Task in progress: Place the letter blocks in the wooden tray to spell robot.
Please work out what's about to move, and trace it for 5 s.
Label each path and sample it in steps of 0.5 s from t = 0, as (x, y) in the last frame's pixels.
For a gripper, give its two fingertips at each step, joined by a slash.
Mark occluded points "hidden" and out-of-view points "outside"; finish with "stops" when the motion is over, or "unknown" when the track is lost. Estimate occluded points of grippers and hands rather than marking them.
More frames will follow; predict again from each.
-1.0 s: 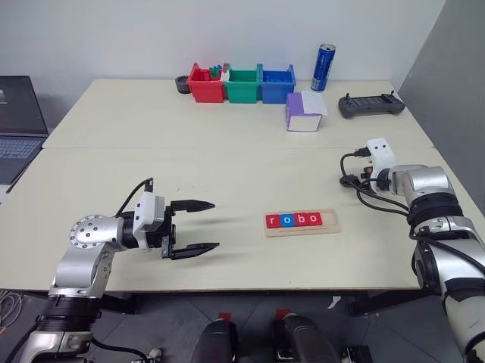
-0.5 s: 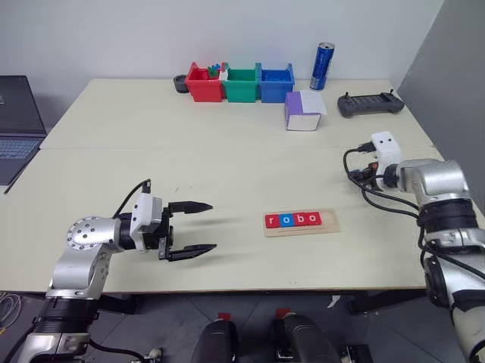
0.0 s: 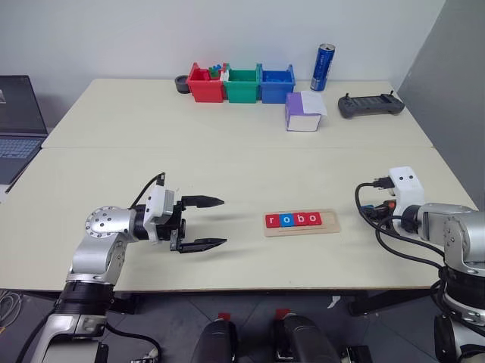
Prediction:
blue letter t block: (368, 210) (362, 224) (364, 224) (362, 223) (360, 223) (349, 217) (331, 210) (328, 216) stops
left gripper: (224, 202)/(227, 240) (227, 198)/(230, 236) (227, 198)/(230, 236) (220, 205)/(223, 243) (214, 207)/(218, 245) (212, 207)/(216, 244) (215, 205)/(219, 243) (215, 208)/(219, 246) stops
right gripper: (372, 205)/(362, 213) (371, 213)/(359, 223) (387, 193)/(379, 222) (362, 201)/(374, 232) (359, 209)/(369, 233) (349, 209)/(354, 224) (331, 202)/(338, 218) (328, 208)/(334, 223) (326, 208)/(332, 222) (329, 203)/(335, 222) (337, 190)/(344, 221)

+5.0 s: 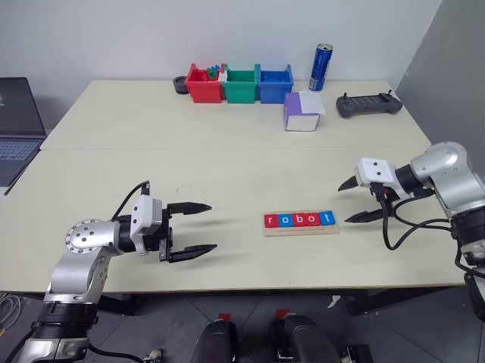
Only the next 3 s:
left gripper: (212, 208)/(217, 245) (211, 206)/(216, 243) (213, 207)/(217, 244) (211, 207)/(216, 244) (205, 205)/(211, 242) (201, 199)/(207, 238) (188, 181)/(198, 219)
right gripper: (337, 190)/(344, 221) (334, 209)/(336, 217) (333, 213)/(333, 216) (334, 211)/(334, 214) (343, 188)/(343, 190) (376, 199)/(377, 220) (397, 198)/(399, 228)

